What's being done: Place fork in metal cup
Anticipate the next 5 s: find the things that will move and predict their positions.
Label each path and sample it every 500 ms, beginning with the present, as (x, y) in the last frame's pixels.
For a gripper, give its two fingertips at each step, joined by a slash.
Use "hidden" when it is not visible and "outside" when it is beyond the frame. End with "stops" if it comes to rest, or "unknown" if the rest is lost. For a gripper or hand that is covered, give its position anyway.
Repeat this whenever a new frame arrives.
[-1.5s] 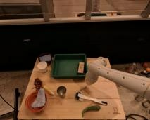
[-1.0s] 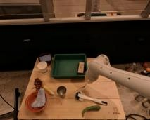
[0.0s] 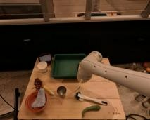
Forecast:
metal fork: (79, 86) (76, 88) (72, 90) (69, 91) (66, 93) (63, 94) (61, 94) (61, 92) (62, 90) (63, 89) (63, 88)
robot's right gripper: (81, 82)/(80, 82) (77, 83)/(76, 82) (73, 85)/(72, 85) (70, 87)/(69, 87) (67, 89)/(66, 89) (64, 90)/(63, 91) (62, 90)/(61, 91) (65, 89)/(58, 91) (69, 88)/(52, 91) stops

